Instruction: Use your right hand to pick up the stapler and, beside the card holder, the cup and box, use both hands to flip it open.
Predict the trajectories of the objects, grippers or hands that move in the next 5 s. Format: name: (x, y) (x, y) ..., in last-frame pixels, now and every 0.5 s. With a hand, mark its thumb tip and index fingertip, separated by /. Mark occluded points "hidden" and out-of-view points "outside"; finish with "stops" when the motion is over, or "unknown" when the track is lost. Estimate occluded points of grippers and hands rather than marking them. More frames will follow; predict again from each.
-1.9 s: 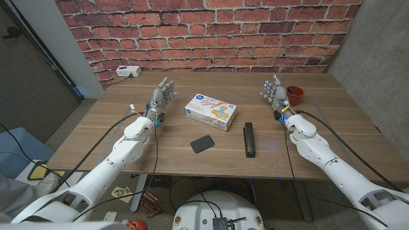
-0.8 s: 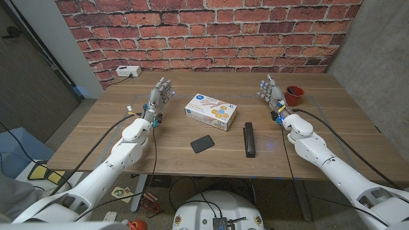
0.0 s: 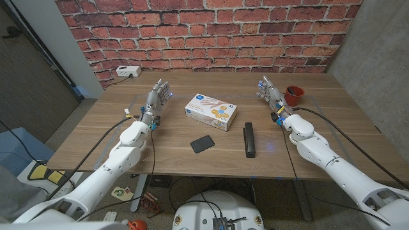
left robot hand: (161, 80)/(167, 82) (159, 81)/(166, 83) (158, 82)/(164, 84) (157, 82)/(164, 84) (157, 82)/(163, 84) (157, 82)/(163, 85) (156, 82)/(162, 85) (155, 82)/(161, 84) stops
right robot hand: (264, 77)/(260, 82) (261, 79)/(260, 84) (259, 81)/(259, 86) (256, 85)/(260, 86) (255, 89)/(261, 87) (254, 92)/(262, 89) (253, 95)/(262, 89) (253, 97)/(262, 90) (253, 99)/(263, 91) (251, 102)/(263, 93) (252, 105)/(263, 95)

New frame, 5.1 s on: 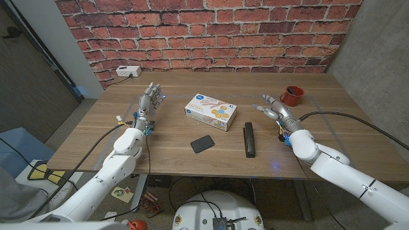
right robot hand: (252, 106)/(263, 96) (251, 107)/(262, 96) (250, 108)/(260, 97) (248, 109)/(260, 98) (249, 111)/(259, 99) (248, 112)/(258, 100) (247, 114)/(258, 101) (247, 115)/(257, 103) (246, 116)/(257, 105) (246, 118)/(257, 106) (246, 120)/(256, 108)

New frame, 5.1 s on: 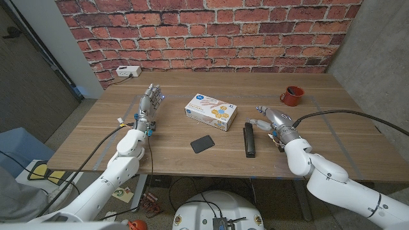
right robot hand: (246, 121)/(256, 108) (246, 122)/(256, 110) (245, 124)/(256, 112) (245, 126)/(256, 114) (245, 127)/(257, 117) (245, 128)/(257, 119) (245, 129)/(257, 121) (245, 130)/(258, 123) (244, 132)/(257, 124) stops

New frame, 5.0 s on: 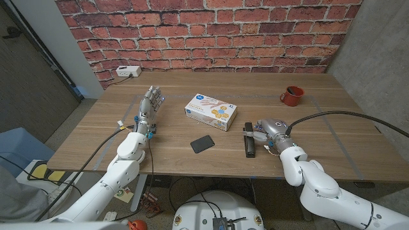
black stapler: (249, 140) (249, 140) (249, 140) (255, 139) (255, 137) (255, 135) (255, 133) (255, 130) (257, 124) (257, 118) (256, 113)
right robot hand: (243, 133)/(255, 126) (242, 132)/(252, 125) (243, 134)/(252, 125) (244, 135)/(251, 125) (245, 135)/(251, 124) (245, 134)/(250, 122) (245, 132)/(250, 120) (246, 129)/(250, 117) (247, 124)/(252, 111) (248, 118)/(254, 106) (247, 112)/(253, 100)

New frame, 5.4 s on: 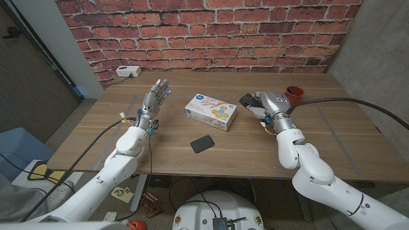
black stapler: (256, 108) (254, 102) (255, 97) (256, 92) (258, 87) (256, 85) (254, 84) (252, 82) (248, 82) stops
left robot hand: (160, 80)/(166, 80) (165, 74)/(172, 73) (171, 69)/(178, 69) (177, 66)/(184, 67) (181, 64)/(188, 65) (186, 65)/(192, 64) (191, 66)/(197, 64) (196, 66)/(202, 64) (203, 68)/(208, 65) (208, 68)/(214, 64) (213, 68)/(218, 64)
right robot hand: (247, 107)/(253, 95) (245, 101)/(252, 90) (247, 95)/(254, 83) (249, 89)/(257, 78) (251, 85)/(260, 74) (251, 82)/(260, 71) (249, 80)/(259, 70) (247, 78)/(258, 68) (244, 78)/(254, 67) stops

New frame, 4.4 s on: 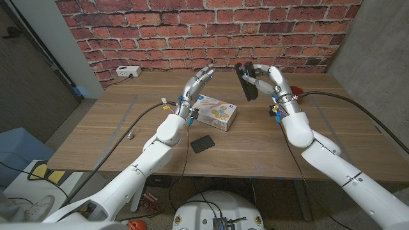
black stapler: (247, 81) (246, 81) (244, 81) (242, 82) (241, 82) (240, 83) (239, 84) stops
left robot hand: (208, 68)/(213, 65) (212, 68)/(217, 64) (217, 69)/(223, 65) (223, 69)/(229, 66) (226, 70)/(232, 67) (227, 72)/(233, 68) (228, 73)/(234, 69) (229, 74)/(235, 70) (229, 74)/(235, 71) stops
right robot hand: (243, 77)/(253, 66) (242, 76)/(252, 66) (240, 77)/(250, 66) (238, 78)/(248, 67) (238, 77)/(247, 67) (237, 78)/(246, 68) (236, 80)/(244, 69) stops

